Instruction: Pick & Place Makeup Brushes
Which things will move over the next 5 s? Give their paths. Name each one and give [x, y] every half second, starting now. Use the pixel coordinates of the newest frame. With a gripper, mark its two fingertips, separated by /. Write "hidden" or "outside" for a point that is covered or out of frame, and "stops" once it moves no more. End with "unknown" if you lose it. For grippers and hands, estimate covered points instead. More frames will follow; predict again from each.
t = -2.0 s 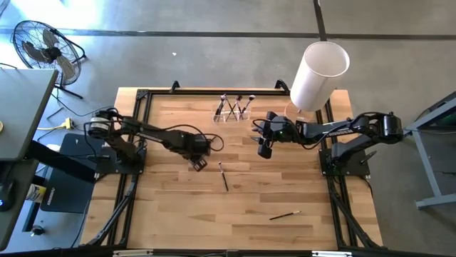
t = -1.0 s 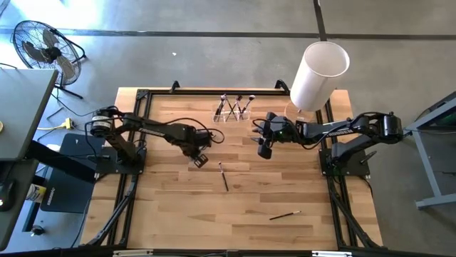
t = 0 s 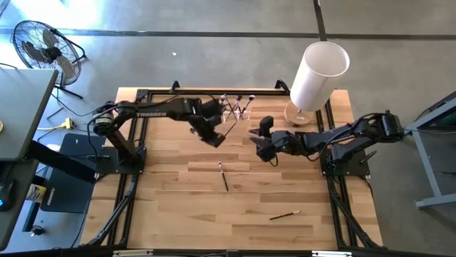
slim black makeup brush: [227, 133] [237, 129] [238, 131] [240, 134] [241, 135] [247, 133] [237, 112] [229, 102] [229, 104] [230, 108] [230, 109]
robot's left gripper: [216, 147]/[216, 147] [231, 140]/[231, 140] [231, 141]/[231, 141] [231, 144]/[231, 144] [232, 144]/[232, 144] [225, 130]/[227, 132] [200, 124]/[202, 127] [188, 125]/[189, 128] [188, 121]/[189, 124] [188, 113]/[189, 117] [196, 126]/[196, 127]
robot's right gripper: [250, 138]/[249, 132] [241, 129]/[239, 125] [242, 131]/[239, 127] [241, 130]/[240, 128] [242, 130]/[242, 130] [248, 131]/[248, 131] [227, 117]/[227, 117] [224, 98]/[224, 98] [225, 99]/[228, 97] [245, 103]/[246, 103] [256, 150]/[257, 150]

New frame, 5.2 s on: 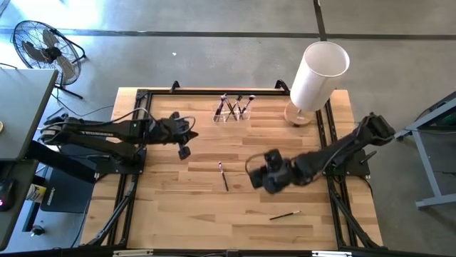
black fine-tipped makeup brush: [285, 215] [285, 215] [285, 215] [282, 214] [279, 212] [276, 211] [274, 210] [276, 211] [278, 212] stops
robot's left gripper: [198, 134]/[198, 134] [199, 145]/[199, 146] [199, 146]/[199, 146] [198, 145]/[198, 145] stops
robot's right gripper: [258, 170]/[258, 170] [287, 215]/[287, 215] [303, 217]/[303, 217] [296, 201]/[296, 201] [282, 187]/[282, 187] [285, 194]/[287, 195] [280, 192]/[285, 193] [280, 196]/[283, 197] [283, 196]/[287, 197] [289, 196]/[294, 197] [289, 201]/[294, 202]

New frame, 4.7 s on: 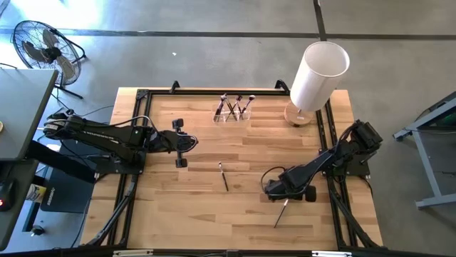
black fine-tipped makeup brush: [281, 213] [281, 213] [281, 213] [281, 213] [281, 213] [281, 213] [282, 213] [281, 211] [264, 195] [248, 167] [240, 125]
robot's left gripper: [198, 142]/[198, 142] [198, 142]/[198, 142] [198, 142]/[198, 142] [198, 143]/[198, 143] [198, 143]/[198, 143] [198, 143]/[198, 143] [198, 143]/[198, 143] [199, 144]/[199, 144] [198, 147]/[198, 147] [199, 149]/[199, 149] [205, 128]/[205, 128]
robot's right gripper: [290, 200]/[295, 200] [286, 204]/[291, 205] [287, 201]/[290, 202] [288, 200]/[292, 200] [287, 197]/[291, 198] [287, 196]/[292, 196] [288, 195]/[293, 195] [285, 196]/[285, 196] [258, 184]/[258, 184] [241, 157]/[241, 157] [231, 106]/[231, 106]

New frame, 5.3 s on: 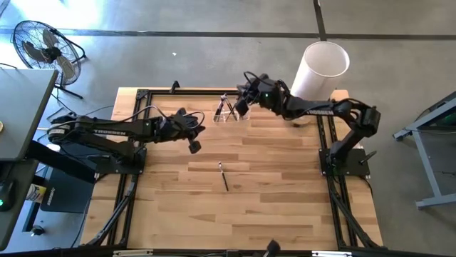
black and silver makeup brush: [224, 176] [224, 176] [224, 176] [224, 176] [224, 176] [224, 176] [217, 175] [214, 177] stops
robot's left gripper: [205, 127]/[205, 127] [206, 127]/[206, 127] [208, 128]/[208, 128] [211, 137]/[213, 141] [219, 144]/[223, 146] [220, 159]/[225, 160] [222, 162]/[227, 162] [222, 162]/[227, 162] [219, 162]/[224, 163] [205, 186]/[210, 189] [196, 193]/[201, 196]
robot's right gripper: [238, 86]/[238, 86] [241, 93]/[241, 93] [248, 103]/[251, 99] [262, 144]/[263, 142] [269, 158]/[269, 158] [270, 160]/[270, 160] [271, 164]/[271, 164] stops

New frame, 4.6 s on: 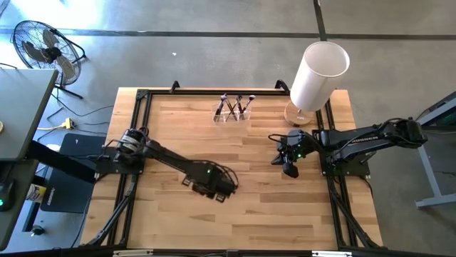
black and silver makeup brush: [217, 179] [217, 179] [214, 180] [223, 175] [231, 169] [245, 156] [261, 140] [264, 139] [264, 140] [264, 143] [265, 144]
robot's left gripper: [203, 190]/[208, 193] [197, 191]/[201, 194] [203, 185]/[206, 189] [202, 183]/[205, 188] [206, 191]/[206, 191] [238, 165]/[238, 165] [256, 156]/[256, 156] [257, 154]/[257, 154] [257, 154]/[257, 154] [259, 156]/[259, 156] [259, 150]/[261, 150]
robot's right gripper: [271, 164]/[271, 163] [273, 165]/[273, 165] [272, 164]/[272, 164] [272, 164]/[272, 164] [270, 162]/[270, 162] [266, 159]/[265, 154] [265, 148]/[264, 144] [265, 145]/[264, 143] [264, 143]/[263, 141] stops

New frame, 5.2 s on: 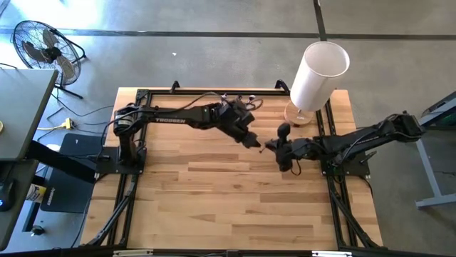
black and silver makeup brush: [265, 146] [261, 134] [226, 110] [217, 106] [216, 111] stops
robot's left gripper: [258, 144]/[260, 145] [233, 118]/[236, 122] [209, 116]/[211, 121] [203, 116]/[205, 121] [202, 115]/[204, 120] [212, 123]/[212, 123] [211, 154]/[211, 154] [192, 157]/[192, 157] [179, 157]/[179, 157] [181, 149]/[181, 149] [181, 149]/[181, 149]
robot's right gripper: [265, 145]/[265, 144] [259, 137]/[260, 137] [223, 113]/[223, 112] [214, 107]/[214, 106] [215, 106]/[219, 101] [236, 115]/[237, 114] [254, 148]/[254, 148] [264, 142]/[264, 142] [264, 135]/[264, 135] [262, 144]/[262, 144] [280, 158]/[280, 158]

